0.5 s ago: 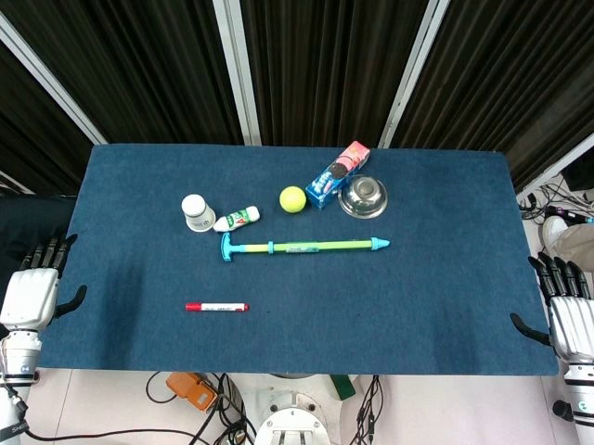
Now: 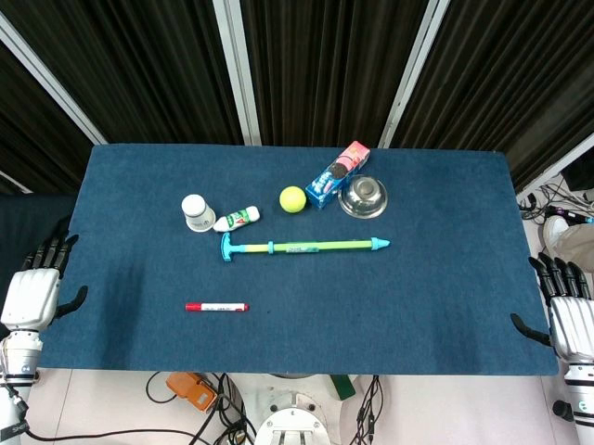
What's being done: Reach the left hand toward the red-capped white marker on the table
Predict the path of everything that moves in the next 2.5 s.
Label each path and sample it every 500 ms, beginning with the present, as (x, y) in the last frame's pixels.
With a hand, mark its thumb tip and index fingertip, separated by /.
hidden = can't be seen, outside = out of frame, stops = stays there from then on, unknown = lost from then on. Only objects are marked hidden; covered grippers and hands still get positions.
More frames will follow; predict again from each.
left robot hand: (85, 287)/(77, 236) (138, 303)/(140, 254) (189, 315)/(200, 277) (203, 316)/(213, 288) (209, 316)/(217, 294) (219, 313)/(224, 299)

